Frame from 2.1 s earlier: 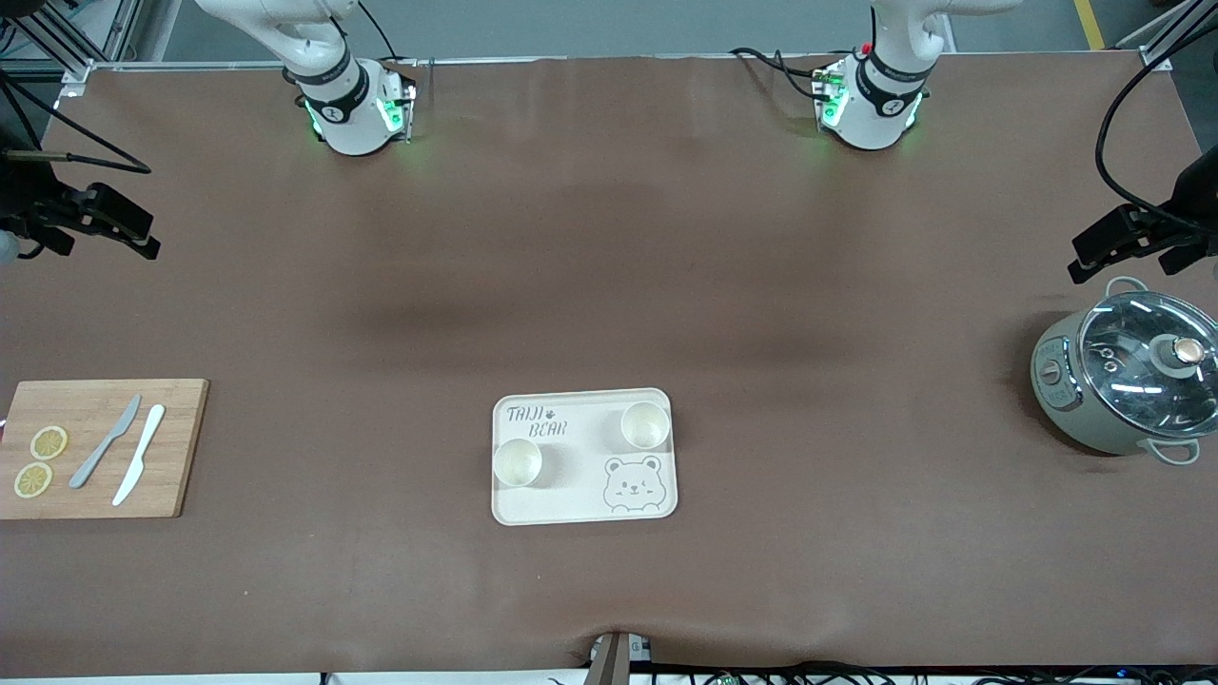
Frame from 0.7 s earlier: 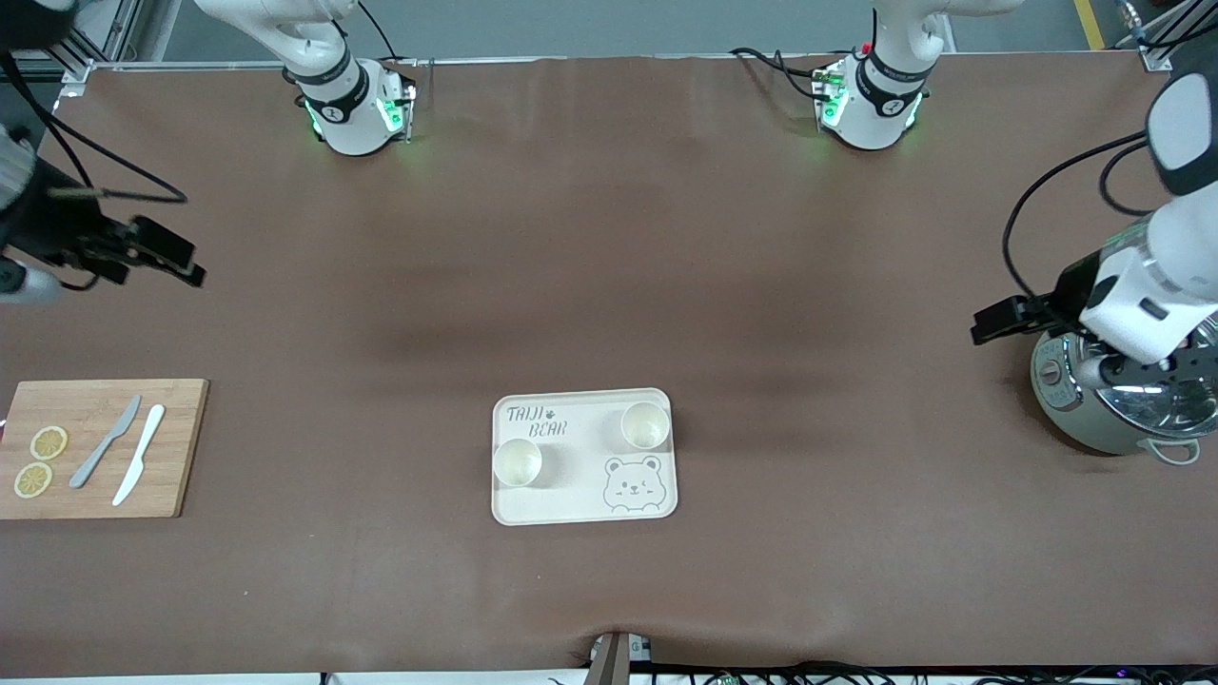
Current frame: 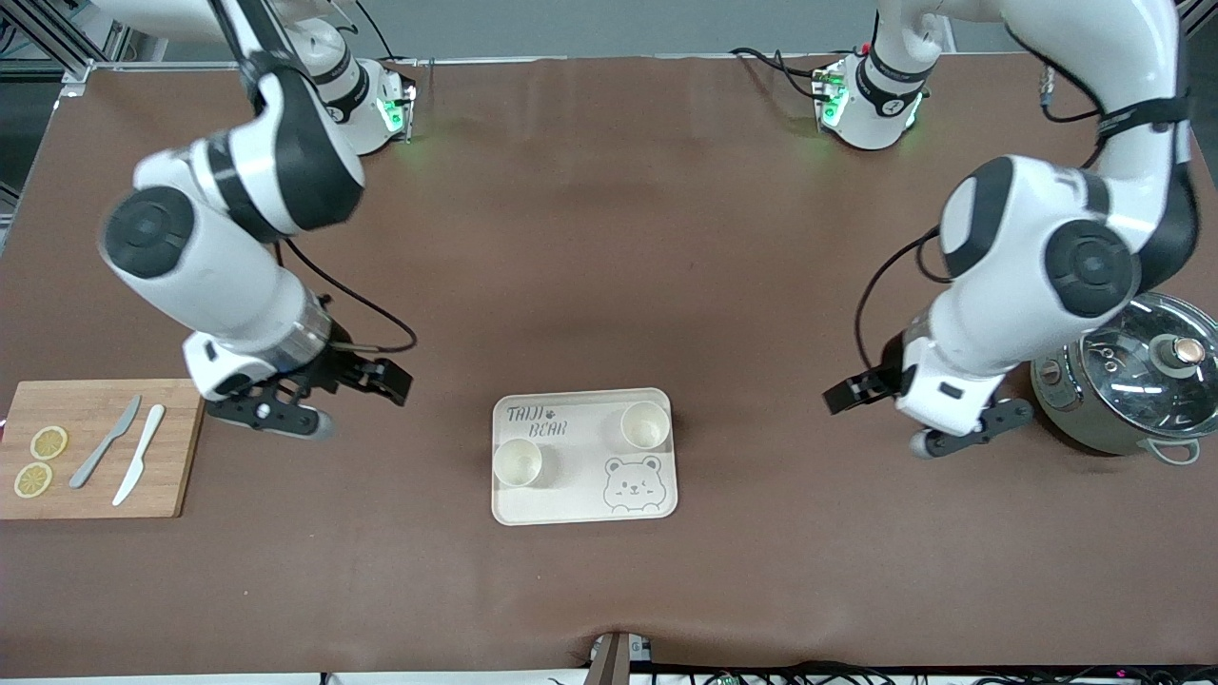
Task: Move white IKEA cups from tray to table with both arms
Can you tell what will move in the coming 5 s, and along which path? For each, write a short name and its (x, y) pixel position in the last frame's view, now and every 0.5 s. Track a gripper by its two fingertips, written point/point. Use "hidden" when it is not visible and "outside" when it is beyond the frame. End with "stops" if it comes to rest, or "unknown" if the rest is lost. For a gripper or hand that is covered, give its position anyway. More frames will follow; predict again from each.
white cup: (518, 462) (518, 462) (518, 462) (518, 462) (518, 462) (518, 462) (517, 462) (515, 462) (514, 462) (477, 445) (360, 347)
white cup: (645, 424) (645, 424) (645, 424) (645, 424) (645, 424) (644, 427) (655, 438) (681, 453) (731, 462) (787, 472) (849, 484)
robot's left gripper: (831, 408)/(889, 386) (730, 430)/(782, 403) (666, 434)/(715, 408) (641, 436)/(686, 409) (635, 435)/(678, 408) (649, 430)/(662, 421) (653, 431)/(654, 430) (691, 444)/(693, 443) (746, 455)/(748, 454) (797, 464)/(798, 463) (864, 478)/(866, 477)
robot's right gripper: (341, 388)/(403, 399) (403, 431)/(460, 444) (439, 442)/(493, 455) (455, 453)/(507, 463) (472, 451)/(522, 461) (474, 454)/(523, 463) (484, 459)/(516, 464) (499, 462)/(503, 463) (500, 463)/(502, 464) (471, 454)/(473, 454) (368, 347)/(371, 348)

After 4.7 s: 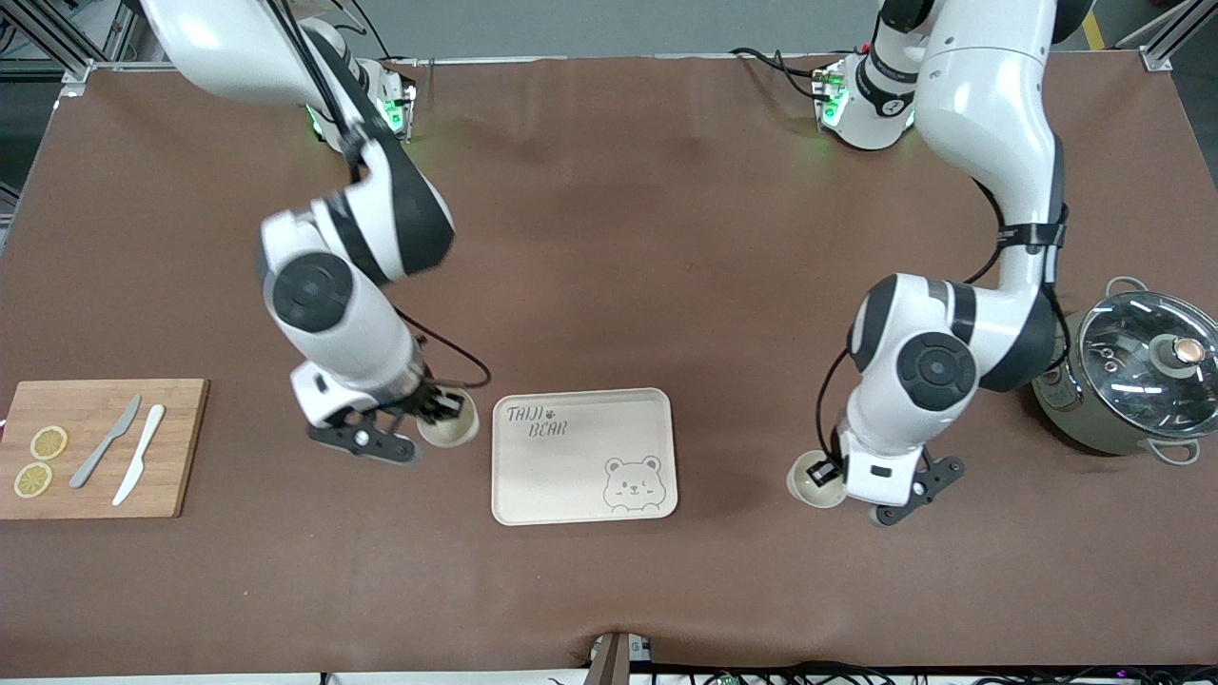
white cup: (447, 417) (283, 286) (142, 269) (144, 370) (207, 437) (242, 463) (263, 476) stops
white cup: (816, 479) (877, 488) (928, 500) stops
robot's left gripper: (832, 471)/(833, 470) (890, 481)/(892, 480) (944, 488)/(946, 487) (961, 506)/(962, 505) (950, 503)/(951, 502) (940, 505)/(955, 497) (940, 525)/(986, 498) (973, 523)/(1023, 492) (1000, 473)/(1058, 444) (1030, 420)/(1097, 395) (1040, 333)/(1118, 320)
robot's right gripper: (430, 415)/(432, 415) (288, 278)/(291, 279) (86, 254)/(90, 253) (130, 386)/(133, 386) (192, 442)/(195, 442) (235, 470)/(238, 469) (248, 481)/(251, 481) (251, 484)/(255, 484) (233, 484)/(273, 480) (168, 438)/(228, 430) (42, 313)/(121, 306)

